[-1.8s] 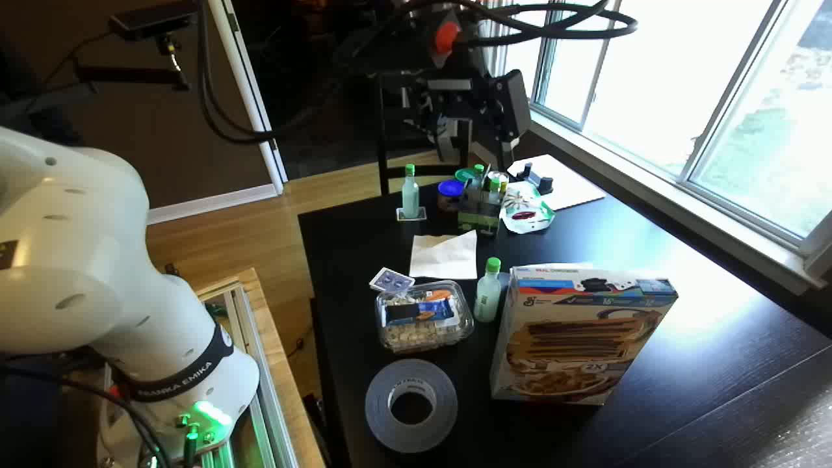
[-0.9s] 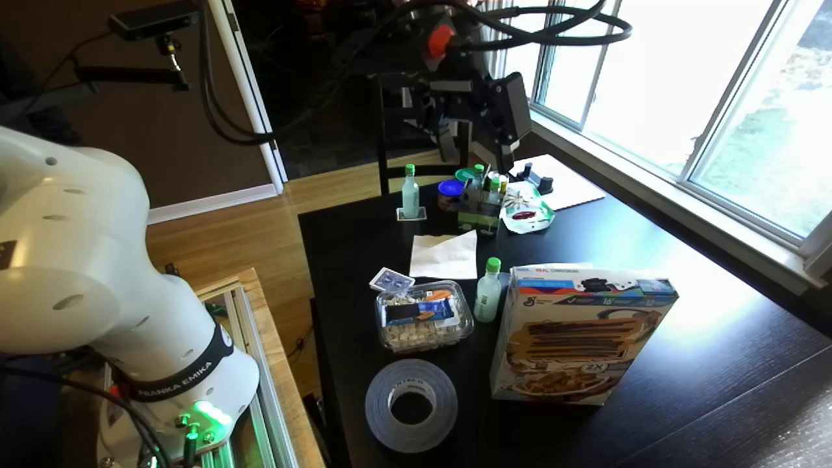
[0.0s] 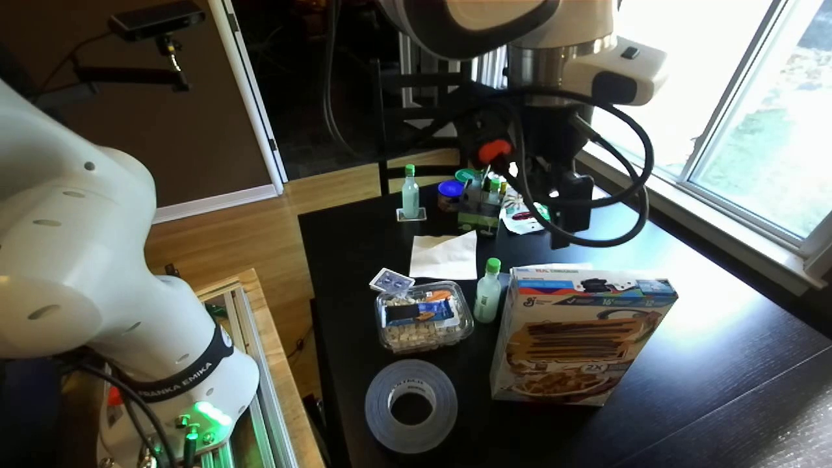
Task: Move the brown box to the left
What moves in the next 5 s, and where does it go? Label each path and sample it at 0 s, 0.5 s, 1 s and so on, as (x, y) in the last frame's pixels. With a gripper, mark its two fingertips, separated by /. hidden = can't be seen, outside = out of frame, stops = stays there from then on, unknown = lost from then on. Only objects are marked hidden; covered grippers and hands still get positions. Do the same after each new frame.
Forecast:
brown cereal box: (576, 334) (576, 334) (576, 334) (576, 334) (576, 334) (579, 336) (601, 341) (601, 281) (602, 260) (627, 223) (652, 169)
gripper: (561, 246)/(535, 205) (583, 281)/(554, 240) (594, 311)/(566, 263) (603, 309)/(574, 262) (609, 316)/(579, 271) (601, 320)/(584, 292) (611, 303)/(602, 293) (628, 207)/(622, 206) (601, 192)/(596, 191) (632, 131)/(626, 133) (645, 83)/(638, 86)

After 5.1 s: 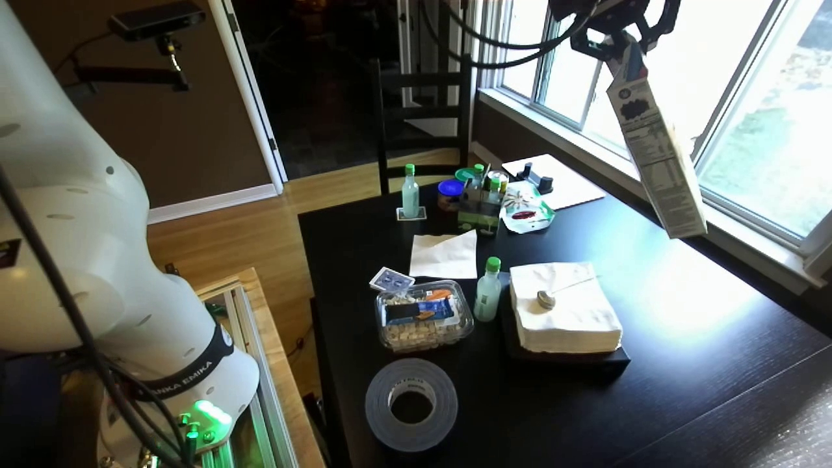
brown cereal box: (657, 152) (647, 151) (645, 147) (637, 150) (630, 171) (627, 180) (613, 194) (605, 200) (598, 204) stops
gripper: (645, 69)/(639, 72) (640, 75)/(634, 77) (636, 81)/(632, 84) (640, 99)/(635, 101) (637, 121)/(633, 122) (630, 134)/(627, 136) (617, 150)/(614, 151) (609, 158)/(606, 159) (602, 163)/(599, 164) (601, 166)/(598, 167) (609, 164)/(595, 168)

